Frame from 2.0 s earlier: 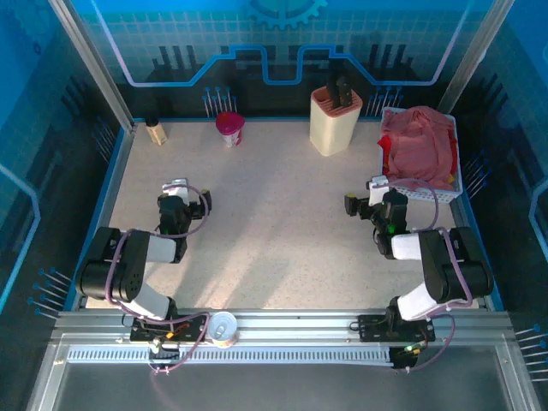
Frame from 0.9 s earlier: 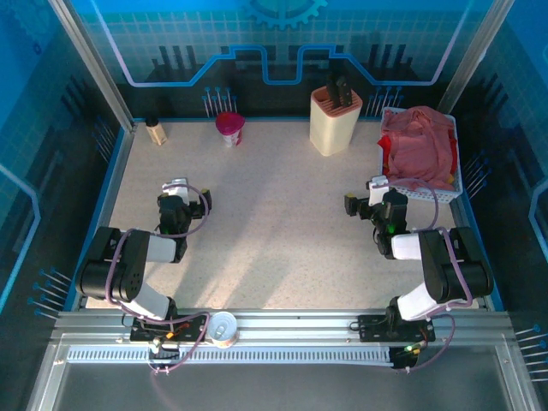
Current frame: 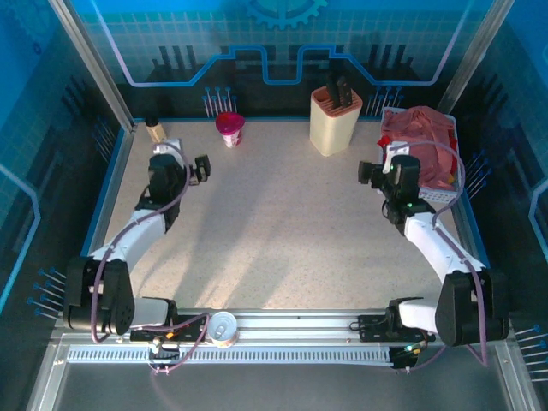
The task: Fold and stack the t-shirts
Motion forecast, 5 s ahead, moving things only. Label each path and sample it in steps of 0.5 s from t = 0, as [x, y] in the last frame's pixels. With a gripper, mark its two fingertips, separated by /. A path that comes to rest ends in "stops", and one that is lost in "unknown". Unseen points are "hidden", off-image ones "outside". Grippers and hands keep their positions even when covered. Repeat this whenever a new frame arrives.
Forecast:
pink t-shirt: [419, 147] [419, 147] [419, 147] [419, 147] [419, 146] [418, 145] [399, 158] [344, 196] [265, 242] stops
robot's left gripper: [171, 162]/[201, 158] [177, 171]/[206, 165] [182, 200]/[209, 195] [185, 201]/[210, 196] [187, 201]/[211, 196] [188, 200]/[212, 195] [190, 199]/[214, 194] [186, 198]/[211, 191] [177, 203]/[203, 194] [185, 218]/[209, 207] [209, 249]/[228, 239]
robot's right gripper: [367, 163]/[400, 165] [403, 163]/[426, 178] [394, 162]/[414, 175] [399, 168]/[402, 170] [416, 158]/[416, 158] [428, 139]/[428, 140] [398, 125]/[399, 126] [278, 146]/[279, 146] [226, 188]/[254, 168] [270, 189]/[298, 179] [264, 204]/[286, 205]

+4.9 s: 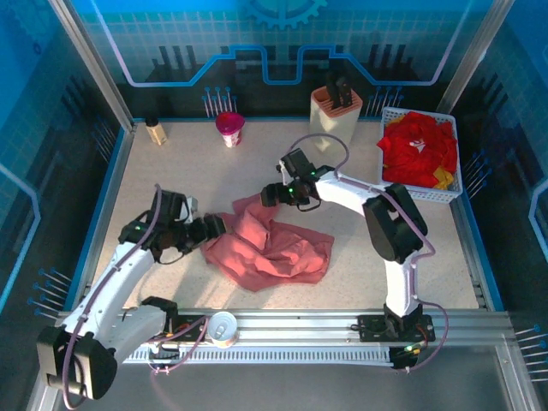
pink t-shirt: [264, 244] [266, 243] [272, 240] [289, 235] [311, 234] [319, 236] [313, 233] [298, 225] [284, 217] stops
robot's left gripper: [204, 240]/[223, 230] [217, 264]/[234, 254] [227, 269]/[241, 262] [240, 259]/[245, 256] [240, 230]/[248, 227] [262, 250]/[274, 248] [274, 244]/[281, 243] [260, 230]/[260, 230] [214, 201]/[214, 201] [205, 189]/[220, 185] [232, 243]/[248, 240]
robot's right gripper: [266, 201]/[289, 200] [264, 199]/[272, 201] [285, 193]/[286, 193] [305, 189]/[306, 189] [340, 189]/[340, 189] [351, 201]/[352, 201] [351, 203]/[352, 203] [353, 201]/[354, 202] [353, 184]/[354, 184] [332, 182]/[361, 192] [327, 199]/[355, 206]

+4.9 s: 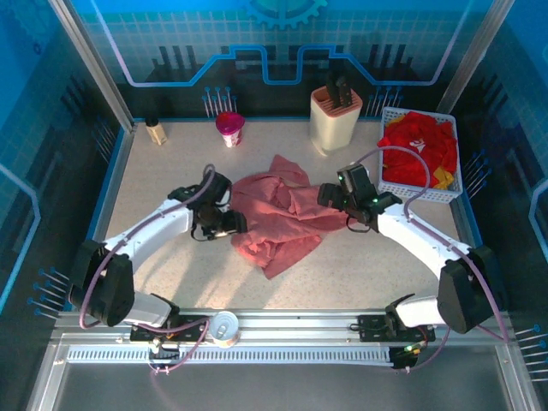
pink t-shirt: [283, 214] [282, 214] [281, 214] [281, 216] [277, 223] [271, 230] [271, 230] [271, 230] [272, 230] [276, 229] [277, 229]
robot's left gripper: [226, 235]/[243, 231] [259, 262]/[273, 263] [268, 264]/[282, 267] [264, 261]/[264, 261] [235, 279]/[236, 279] [228, 248]/[243, 249] [233, 202]/[253, 202] [244, 183]/[259, 184] [251, 183]/[252, 183] [220, 176]/[223, 175] [257, 175]/[273, 179]
robot's right gripper: [326, 194]/[355, 201] [328, 206]/[354, 213] [333, 204]/[359, 212] [335, 205]/[361, 214] [336, 206]/[361, 215] [315, 198]/[337, 202] [274, 205]/[296, 199] [287, 215]/[293, 213] [310, 203]/[310, 202] [360, 187]/[360, 187] [342, 194]/[370, 204]

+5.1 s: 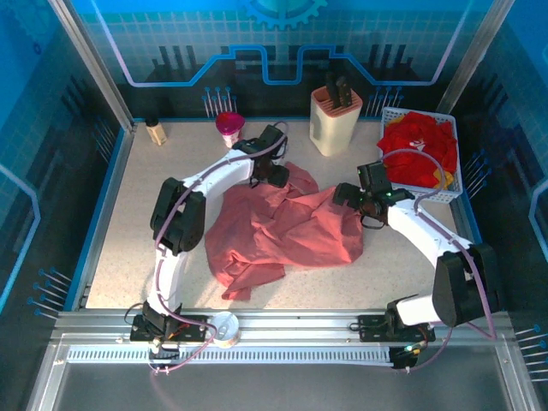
robot's left gripper: [265, 175]/[280, 180] [285, 179]/[296, 188] [285, 179]/[295, 188] [291, 178]/[293, 180] [272, 168]/[272, 168] [233, 163]/[234, 163] [217, 176]/[232, 174] [217, 232]/[232, 230] [216, 237]/[231, 235] stops
robot's right gripper: [341, 196]/[369, 206] [342, 197]/[370, 206] [344, 196]/[371, 207] [345, 198]/[371, 208] [345, 199]/[370, 209] [344, 199]/[369, 209] [346, 215]/[369, 223] [348, 237]/[360, 241] [351, 232]/[352, 233] [346, 240]/[363, 248] [344, 232]/[345, 232]

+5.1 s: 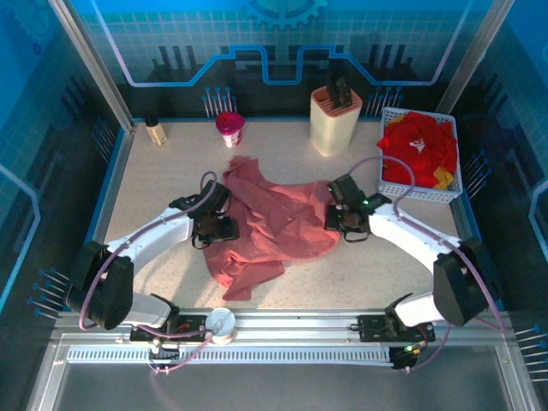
pink t-shirt: [269, 225] [265, 224] [266, 224] [267, 224] [267, 224] [267, 224] [270, 224] [277, 224] [279, 224] stops
robot's left gripper: [219, 237]/[234, 235] [219, 237]/[234, 235] [219, 237]/[233, 236] [220, 238]/[234, 236] [220, 238]/[233, 236] [220, 238]/[234, 236] [216, 240]/[230, 239] [212, 241]/[226, 240] [209, 237]/[223, 238] [211, 251]/[226, 250] [218, 254]/[233, 252]
robot's right gripper: [335, 222]/[336, 222] [293, 213]/[302, 212] [312, 212]/[336, 213] [328, 233]/[341, 237] [329, 231]/[333, 233] [327, 223]/[330, 223] [341, 210]/[341, 210] [376, 209]/[376, 209] [390, 220]/[390, 220] [372, 221]/[396, 230] [341, 224]/[368, 230]

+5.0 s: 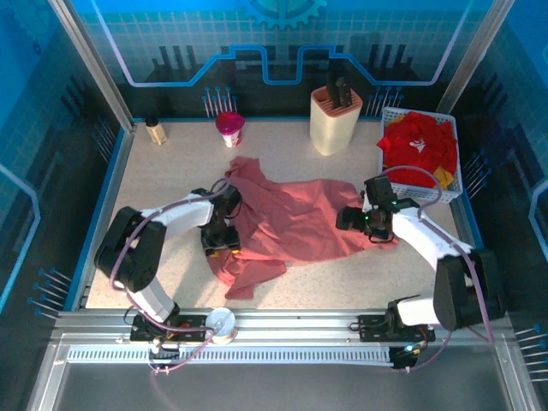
pink t-shirt: [283, 224] [280, 203] [278, 199] [277, 196] [277, 196] [277, 196] [277, 196] [277, 196] [277, 196] [275, 198] [268, 199]
robot's left gripper: [218, 254]/[233, 252] [212, 219]/[224, 217] [202, 218]/[215, 215] [200, 253]/[210, 247] [207, 251]/[215, 248] [205, 251]/[216, 248] [229, 236]/[243, 235] [258, 231]/[272, 233] [260, 232]/[261, 232] [246, 229]/[247, 229] [222, 217]/[222, 217]
robot's right gripper: [342, 224]/[368, 230] [330, 201]/[353, 206] [335, 196]/[361, 201] [342, 215]/[367, 221] [347, 218]/[371, 226] [348, 218]/[372, 226] [348, 218]/[372, 226] [358, 223]/[381, 235] [365, 235]/[380, 244] [373, 227]/[373, 227] [372, 213]/[373, 213]

